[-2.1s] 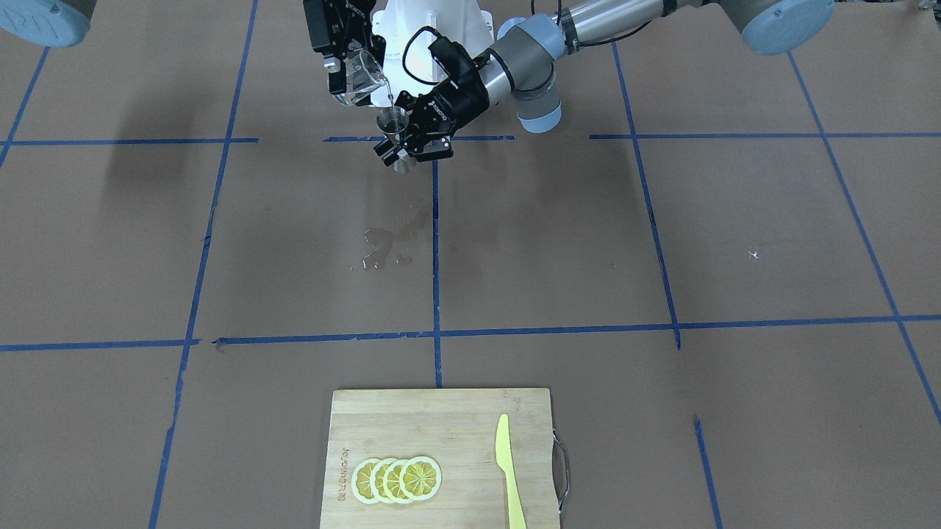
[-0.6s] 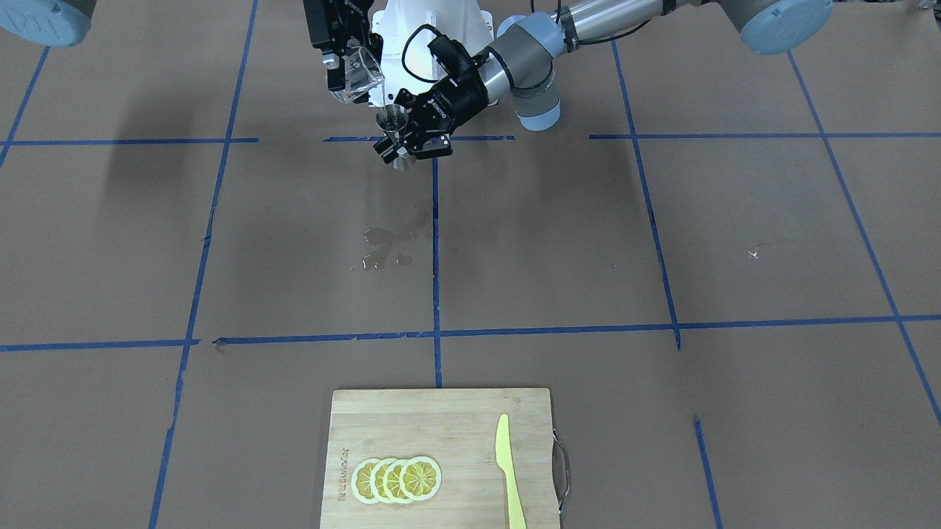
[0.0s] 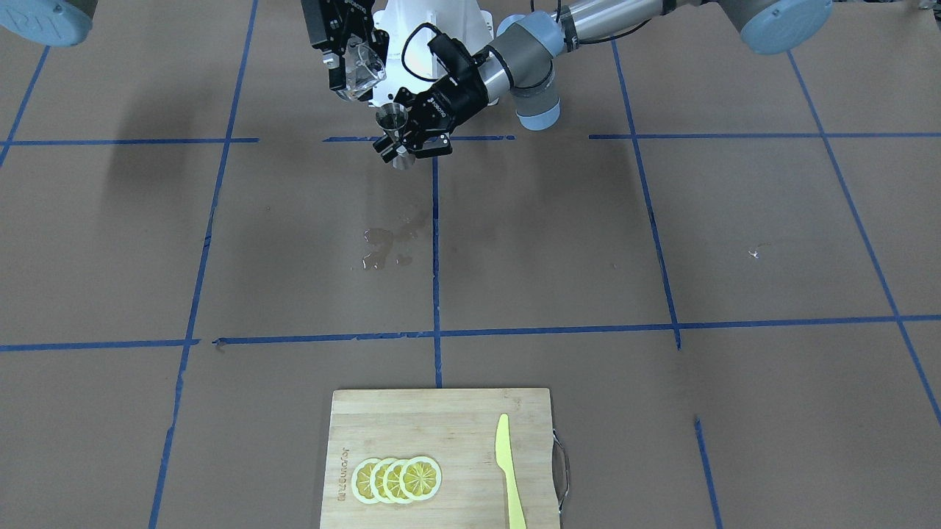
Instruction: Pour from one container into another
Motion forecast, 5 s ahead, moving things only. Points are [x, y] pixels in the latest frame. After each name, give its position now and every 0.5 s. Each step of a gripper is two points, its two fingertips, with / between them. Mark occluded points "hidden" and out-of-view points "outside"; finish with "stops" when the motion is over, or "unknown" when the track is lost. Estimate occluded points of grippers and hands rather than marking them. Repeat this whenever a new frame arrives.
clear glass measuring cup: [360, 71] [360, 63] [351, 63] [322, 83] [281, 112] [263, 152] [253, 175] [242, 186] stops
steel double-cone jigger: [396, 135] [403, 140] [427, 149] [486, 171] [566, 196] [654, 220] [714, 230] [756, 231] [779, 234] [801, 238] [820, 241]
robot's left gripper: [379, 161]/[372, 152] [379, 160]/[372, 151] [406, 176]/[398, 168] [472, 203]/[460, 198] [571, 228]/[558, 227] [669, 255]/[654, 257] [741, 264]/[726, 265] [760, 261]/[748, 260] [808, 263]/[796, 263] [839, 264]/[828, 264] [827, 268]/[816, 268]
robot's right gripper: [366, 99]/[342, 90] [377, 93]/[348, 86] [374, 86]/[340, 83] [349, 104]/[311, 103] [303, 139]/[264, 137] [290, 180]/[253, 179] [272, 204]/[235, 204] [264, 210]/[228, 210] stops

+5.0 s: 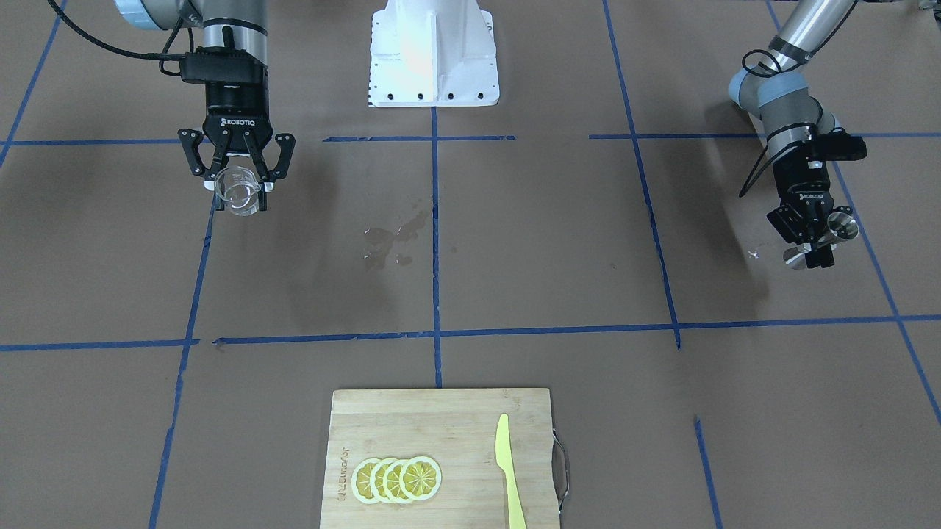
steel double-cone jigger: [820, 241] [811, 241] [802, 241] [796, 243] [793, 244] stops
robot's left gripper: [829, 267]/[818, 268] [812, 269]/[801, 269] [805, 269]/[793, 268] [798, 270]/[787, 269] [795, 269]/[784, 269] [795, 269]/[784, 269] [795, 269]/[782, 268] [799, 269]/[778, 268] [814, 262]/[767, 259] [825, 251]/[774, 248] [808, 241]/[759, 235]

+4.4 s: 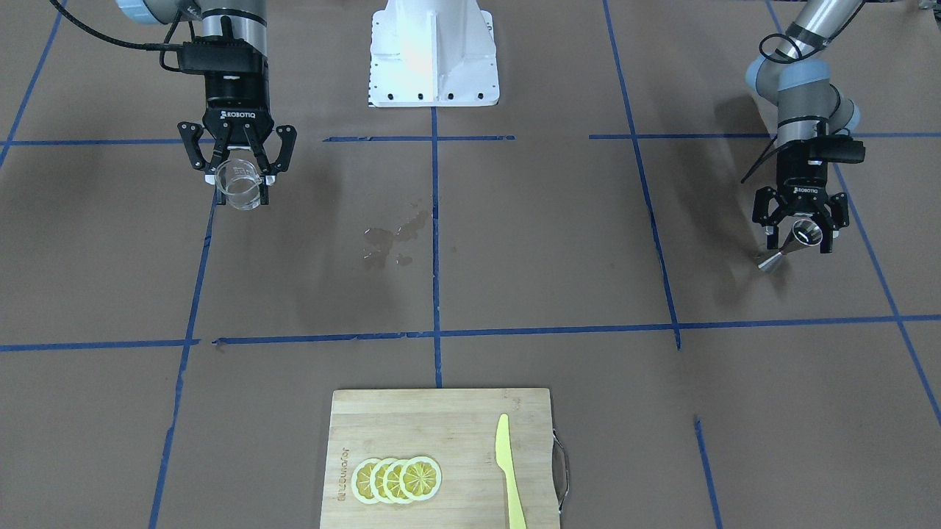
clear glass measuring cup: [240, 182] [238, 180] [237, 178] [235, 177] [232, 181] [230, 185] [226, 209] [223, 235] [219, 251] [215, 247] [213, 246]
robot's left gripper: [824, 254]/[774, 250] [809, 244]/[760, 238] [813, 221]/[764, 214] [851, 189]/[804, 178] [893, 191]/[844, 183] outside/[900, 248] outside outside outside stops
robot's right gripper: [262, 207]/[225, 207] [262, 205]/[224, 205] [261, 202]/[223, 202] [260, 200]/[221, 200] [258, 203]/[220, 203] [254, 208]/[216, 208] [258, 229]/[222, 230] [248, 265]/[216, 267] [239, 272]/[209, 274] [235, 269]/[204, 270] [234, 266]/[205, 268]

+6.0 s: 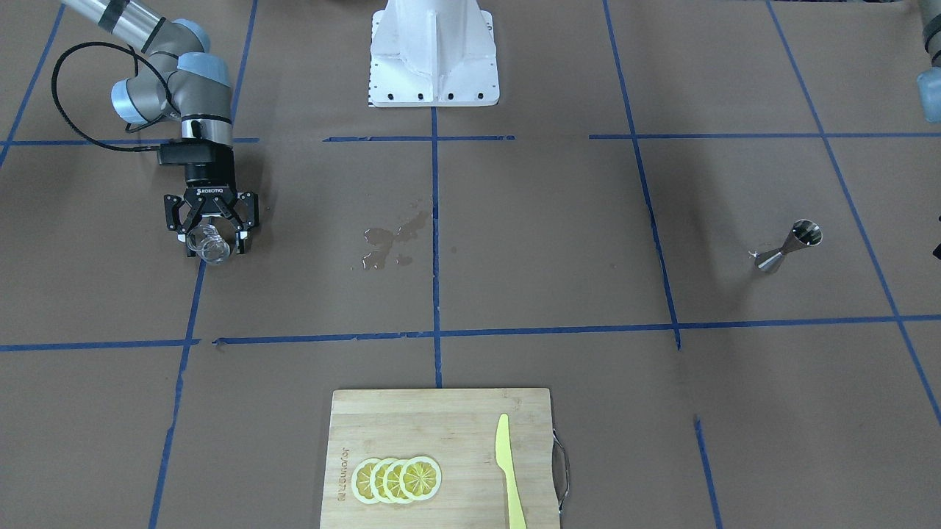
robot's left gripper: outside outside outside outside outside outside/[940, 266] outside/[934, 261] outside outside outside outside/[939, 154]
robot's right gripper: [238, 257]/[196, 260] [249, 237]/[196, 241] [237, 210]/[184, 216] [163, 188]/[110, 198] [104, 230]/[46, 241] [6, 301]/outside outside outside outside outside outside

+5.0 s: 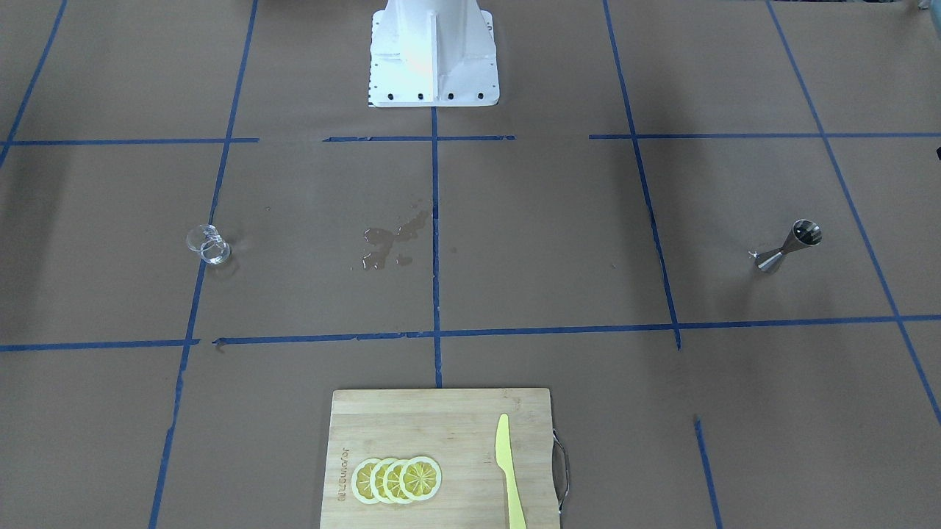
robot's left gripper: outside outside/[929, 137] outside outside outside outside outside outside outside outside outside

